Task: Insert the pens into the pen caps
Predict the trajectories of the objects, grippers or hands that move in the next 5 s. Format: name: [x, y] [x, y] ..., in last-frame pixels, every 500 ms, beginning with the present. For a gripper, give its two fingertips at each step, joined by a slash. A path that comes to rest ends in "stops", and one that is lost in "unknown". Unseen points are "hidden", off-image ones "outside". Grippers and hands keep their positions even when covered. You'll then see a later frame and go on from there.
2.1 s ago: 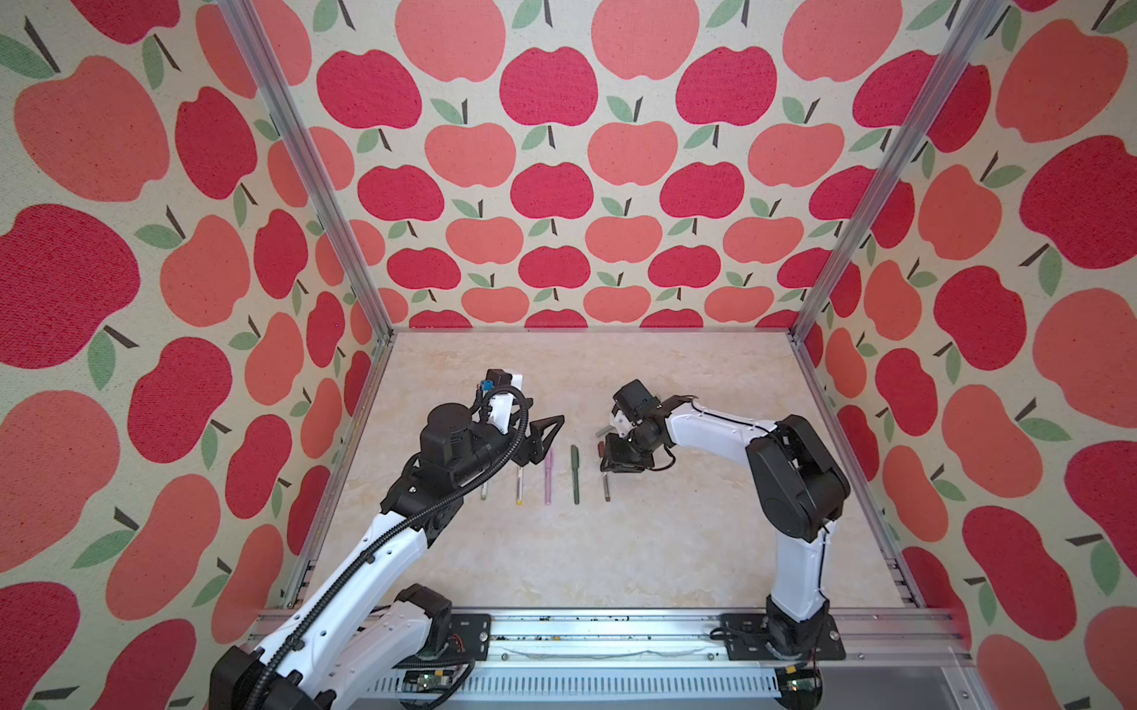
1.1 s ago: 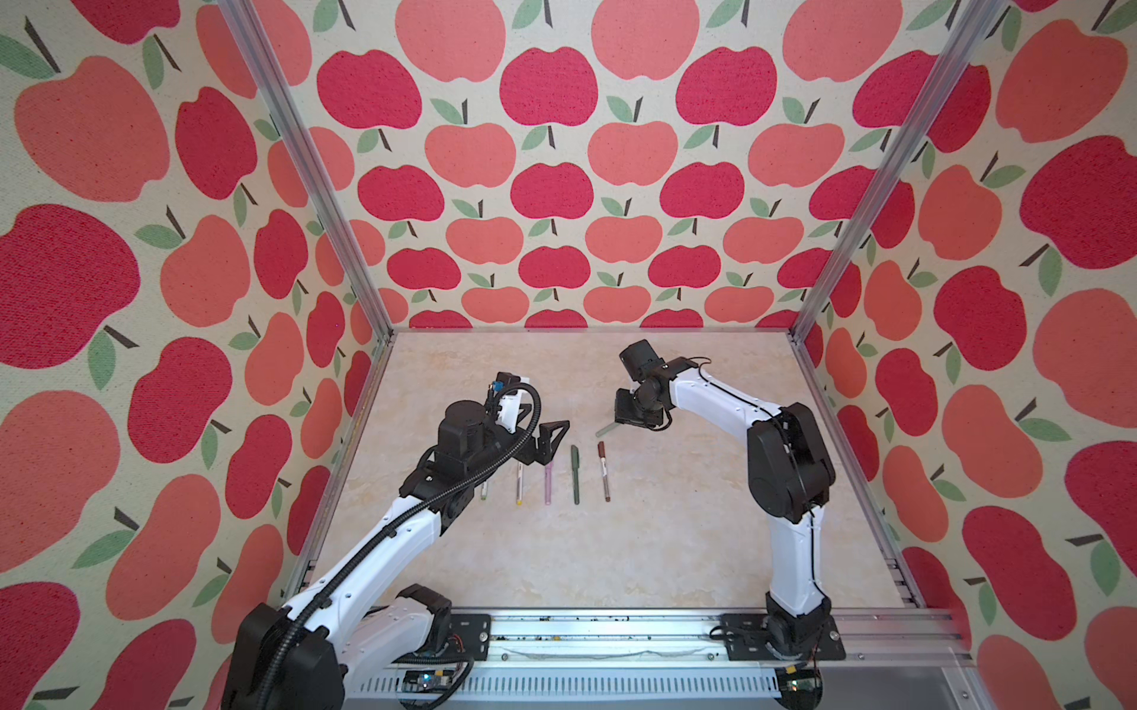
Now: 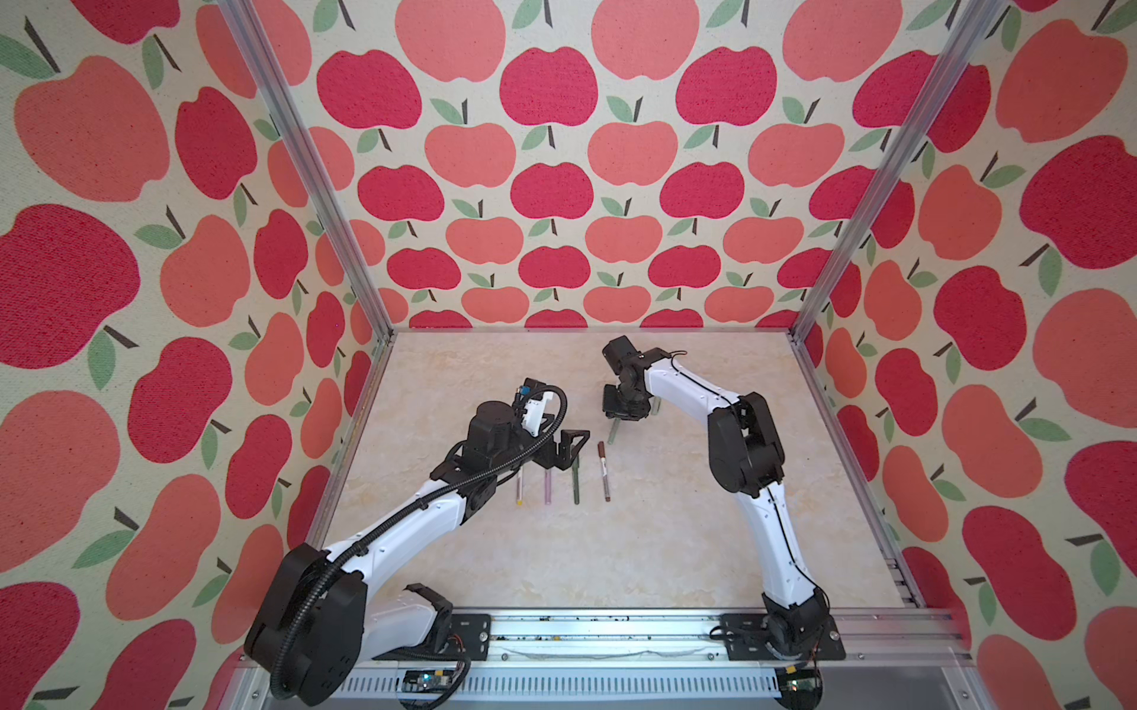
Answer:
light green pen: [615, 421] [617, 423] [619, 428] [617, 421] [611, 406] [606, 401] [602, 401] [600, 400] [593, 406] [581, 418] [576, 421]
left gripper: [590, 433]/[563, 422] [591, 433]/[562, 422] [590, 434]/[560, 422] [598, 436]/[573, 424] [610, 438]/[596, 427] [615, 430]/[605, 420] [614, 417]/[606, 408] [611, 414]/[607, 409] [602, 418]/[598, 414] [590, 432]/[587, 427] [585, 435]/[582, 430]
right gripper: [606, 415]/[622, 417] [604, 411]/[623, 415] [608, 419]/[626, 421] [608, 411]/[621, 411] [605, 393]/[609, 389] [601, 387]/[603, 382] [597, 387]/[599, 382] [597, 385]/[599, 380] [604, 390]/[606, 384] [635, 404]/[638, 389] [644, 412]/[651, 395]

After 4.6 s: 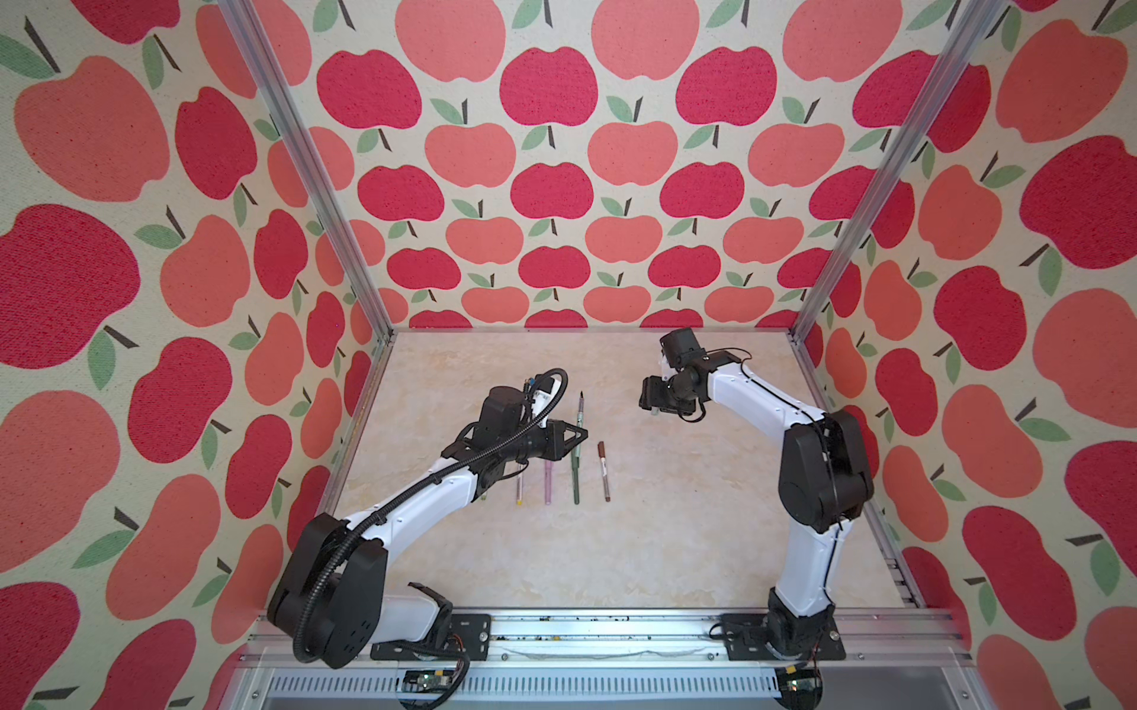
light green pen: [579, 421] [576, 421] [576, 422] [576, 422] [576, 423] [578, 424] [579, 424] [580, 425] [584, 428] [600, 437] [613, 436]
light green pen cap: hidden hidden hidden hidden [654, 399] [654, 399] [654, 399] hidden hidden [648, 392] [632, 387]
left gripper: [588, 435]/[585, 430] [585, 435]/[581, 430] [583, 437]/[579, 431] [583, 437]/[579, 431] [584, 437]/[581, 432] [587, 438]/[583, 433] [588, 438]/[585, 433] [589, 439]/[585, 434] [592, 442]/[589, 437] [607, 451]/[603, 446] [621, 450]/[617, 445]
right gripper: [641, 406]/[645, 390] [645, 414]/[652, 396] [634, 401]/[643, 383] [629, 390]/[638, 374] [635, 387]/[642, 374] [641, 395]/[643, 381] [639, 406]/[635, 388] [637, 411]/[632, 393] [641, 409]/[638, 393] [646, 392]/[645, 384] [631, 382]/[632, 377]

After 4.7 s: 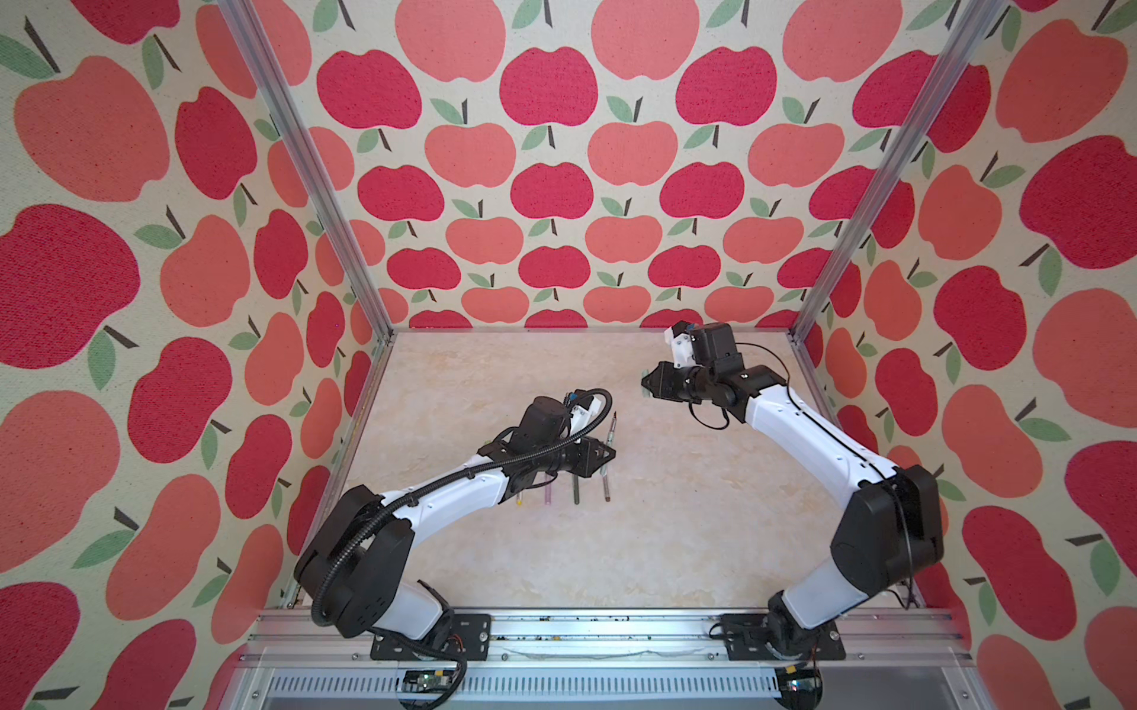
light green pen cap: [643, 387] [625, 387] [623, 390] [622, 389] [623, 391] [623, 393] [624, 394] [623, 402] [622, 406] stops
right gripper: [641, 383]/[643, 378] [624, 382]/[625, 376] [620, 384]/[621, 379] [618, 383]/[620, 378] [620, 386]/[621, 380] [621, 388]/[623, 383] [621, 389]/[622, 383] [620, 396]/[622, 391] [618, 401]/[620, 396] [614, 400]/[615, 395] [608, 404]/[610, 398]

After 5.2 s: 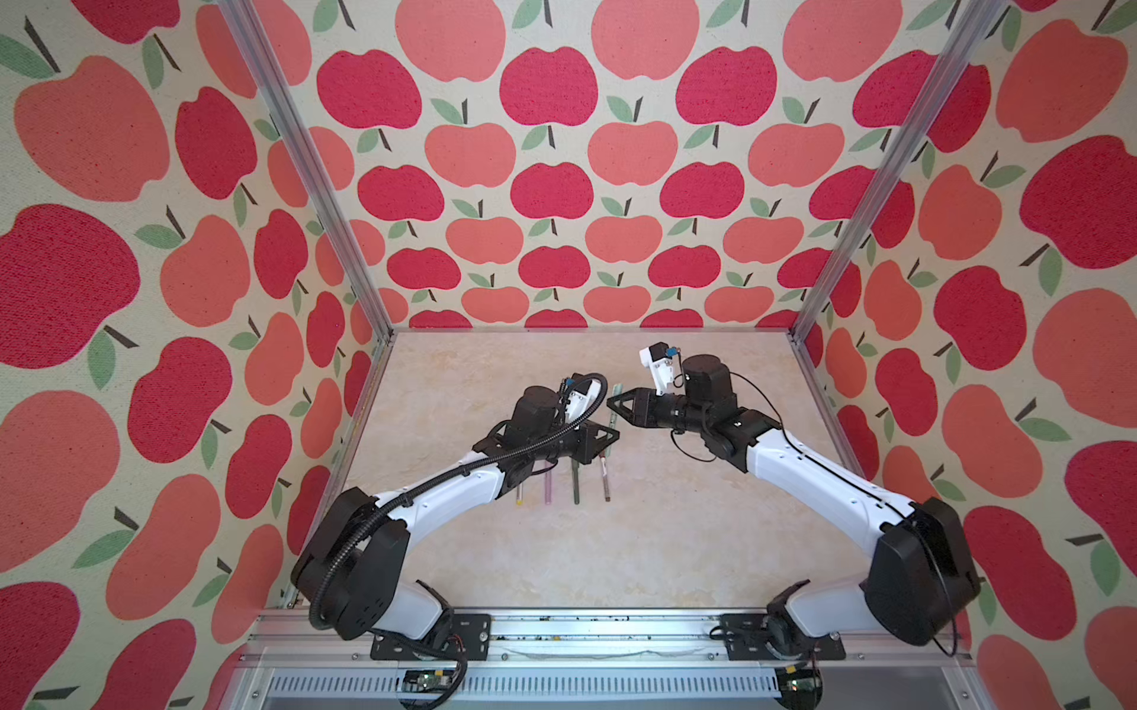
light green pen: [609, 424] [615, 441] [614, 442] [611, 433] [609, 417] [609, 401] [621, 423] [629, 458] [637, 469] [647, 473] [657, 477]
light green pen cap: [613, 410] [620, 425] [619, 425] [616, 417] [615, 400] [615, 380] [622, 399] hidden hidden hidden hidden
left gripper: [620, 437]/[616, 431] [621, 458]/[618, 453] [619, 459]/[616, 453] [616, 449]/[613, 444] [615, 434]/[612, 429] [616, 419]/[613, 414] [628, 440]/[624, 436] [634, 468]/[628, 467] [643, 477]/[634, 477] [644, 470]/[633, 470] [644, 460]/[629, 461]
right gripper: [606, 405]/[608, 399] [612, 410]/[613, 405] [613, 409]/[615, 404] [611, 402]/[613, 396] [609, 395]/[612, 389] [609, 394]/[613, 387] [661, 367]/[667, 358] [675, 374]/[685, 368] [683, 381]/[693, 375] [688, 389]/[698, 382] [692, 398]/[703, 389]

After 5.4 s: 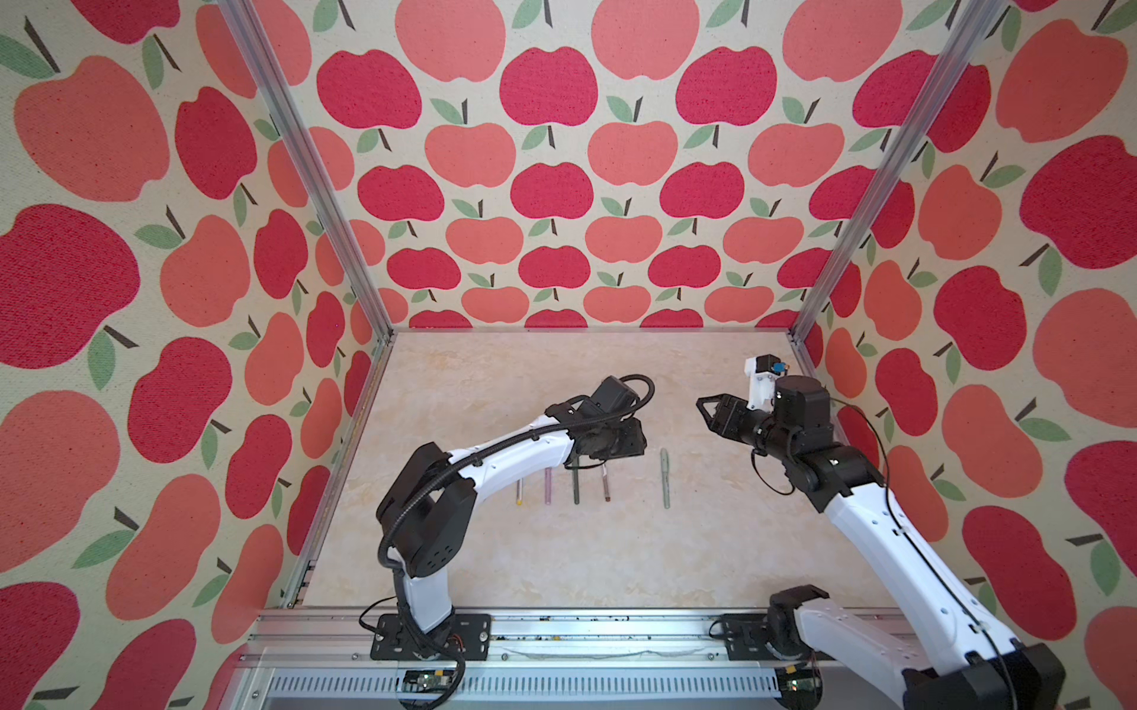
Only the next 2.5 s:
left gripper: [643, 451]/[625, 453] [573, 449]/[557, 443] [502, 447]/[489, 434] [465, 444]/[455, 424] stops
right gripper: [696, 405]/[707, 396] [711, 424]/[720, 413] [726, 444]/[733, 430] [731, 449]/[736, 430] [722, 443]/[727, 420] [721, 446]/[725, 422]

